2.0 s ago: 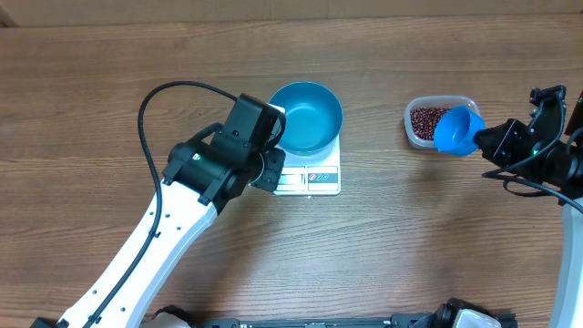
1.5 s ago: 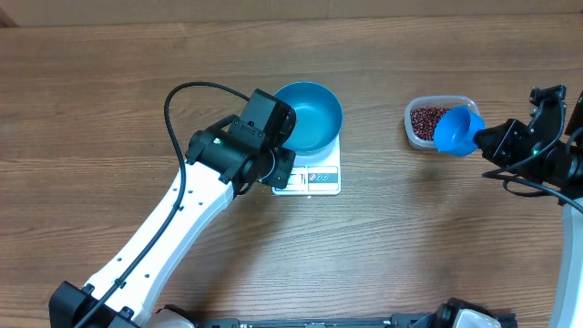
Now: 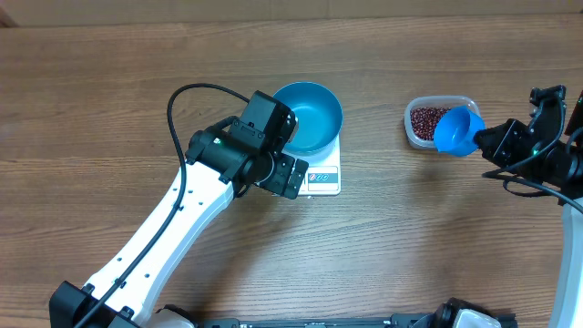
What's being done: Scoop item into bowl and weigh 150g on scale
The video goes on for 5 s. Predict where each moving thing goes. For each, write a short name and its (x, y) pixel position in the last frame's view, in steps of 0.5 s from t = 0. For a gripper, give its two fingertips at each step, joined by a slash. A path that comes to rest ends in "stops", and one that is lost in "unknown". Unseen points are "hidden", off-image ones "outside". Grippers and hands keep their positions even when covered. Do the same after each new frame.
blue measuring scoop: (462, 132) (462, 132) (464, 126) (475, 112) (488, 103) (475, 106) (463, 116) (457, 118) (448, 118) (442, 118) (447, 118)
robot's right gripper: (477, 138)/(477, 138) (477, 138)/(477, 138) (475, 137)/(475, 137) (494, 104)/(494, 104) (494, 106)/(494, 106) (479, 108)/(479, 108) (467, 115)/(467, 115) (454, 127)/(454, 127) (445, 131)/(445, 131) (439, 131)/(439, 131) (456, 131)/(456, 131)

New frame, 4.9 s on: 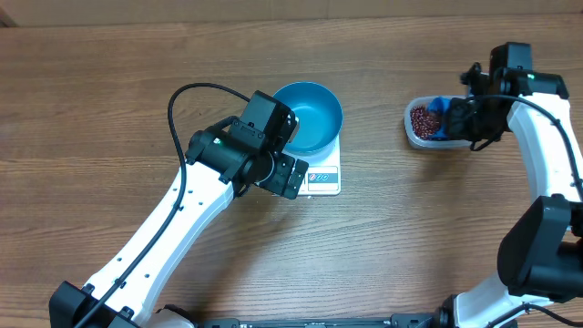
blue measuring scoop: (445, 118) (458, 118) (451, 119) (444, 119) (439, 120) (441, 121) (443, 123) (451, 113) (455, 110) (431, 102) (370, 113)
robot's right gripper: (447, 131)/(447, 131) (459, 126)/(459, 126) (451, 137)/(451, 137) (435, 142)/(435, 142) (425, 140)/(425, 140) (439, 136)/(439, 136) (440, 143)/(440, 143) (452, 130)/(452, 130) (457, 130)/(457, 130) (443, 122)/(443, 122) (375, 135)/(375, 135)

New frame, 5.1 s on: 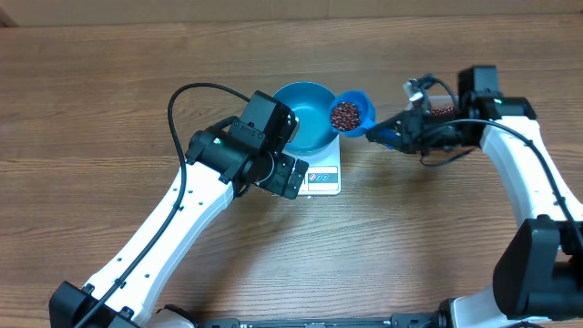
blue measuring scoop: (356, 116) (326, 118) (314, 113) (312, 104) (316, 98) (320, 92) hidden (321, 92) (339, 83) (383, 78) (410, 76)
robot's left gripper: (255, 161)/(298, 179) (255, 161)/(298, 179) (255, 161)/(298, 179) (255, 161)/(298, 179) (253, 162)/(296, 179) (251, 162)/(295, 179) (252, 161)/(295, 178) (253, 161)/(296, 178) (253, 161)/(296, 178) (256, 157)/(297, 180) (252, 143)/(294, 174)
robot's right gripper: (368, 135)/(368, 135) (331, 134)/(331, 134) (322, 125)/(322, 125) (320, 113)/(320, 113) (319, 109)/(319, 109) (322, 105)/(322, 105) (318, 106)/(318, 106) (327, 101)/(327, 101) (351, 92)/(351, 92) (409, 85)/(409, 85) (428, 86)/(428, 86)

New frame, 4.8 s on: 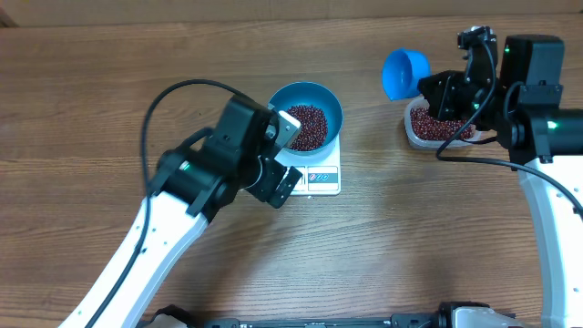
blue measuring scoop: (409, 76) (412, 77) (414, 77) (414, 78) (413, 81) (416, 85) (450, 88) (471, 102) (464, 116) (447, 118) (434, 120)
robot's left gripper: (252, 149)/(293, 178) (258, 175)/(295, 206) (255, 183)/(287, 211) (246, 171)/(282, 197) stops
robot's right gripper: (423, 85)/(423, 85) (428, 87)/(428, 87) (428, 87)/(428, 87) (428, 87)/(428, 87) (428, 89)/(428, 89) (429, 93)/(429, 93) (467, 93)/(467, 93) (477, 107)/(477, 107) (470, 120)/(470, 120) (450, 133)/(450, 133) (433, 137)/(433, 137)

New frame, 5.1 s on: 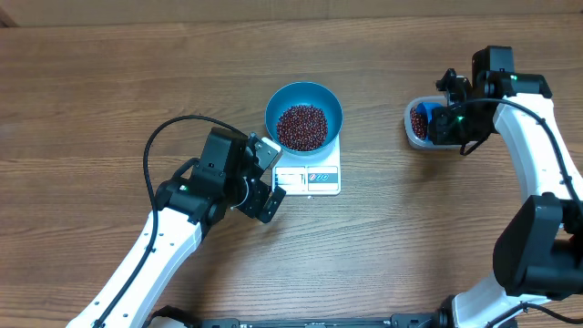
blue measuring scoop: (431, 120) (434, 120) (445, 120) (451, 109) (419, 97) (375, 96) (325, 106) (311, 98) (330, 83) (373, 71) (422, 82)
robot's right gripper: (431, 137)/(431, 137) (436, 134)/(436, 134) (454, 132)/(454, 133) (464, 124)/(464, 124) (444, 108)/(444, 108) (383, 107)/(383, 107) (337, 117)/(337, 117) (318, 116)/(318, 116) (322, 108)/(322, 108) (334, 100)/(334, 100) (446, 95)/(446, 95)

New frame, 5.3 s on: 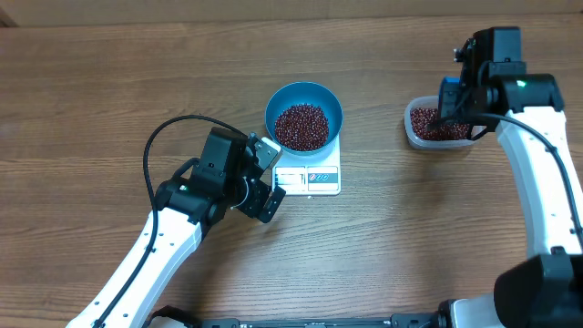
blue measuring scoop: (452, 97) (454, 119) hidden (433, 120) (430, 120) (438, 118) (450, 117) (456, 112) (431, 107) (388, 108) (343, 111)
robot's right gripper: (454, 108)/(454, 108) (457, 122)/(457, 122) (448, 128)/(448, 128) (433, 143)/(433, 143) (421, 142)/(421, 142) (437, 133)/(437, 133) (458, 130)/(458, 130) (468, 127)/(468, 127) (443, 123)/(443, 123) (392, 114)/(392, 114) (351, 121)/(351, 121)

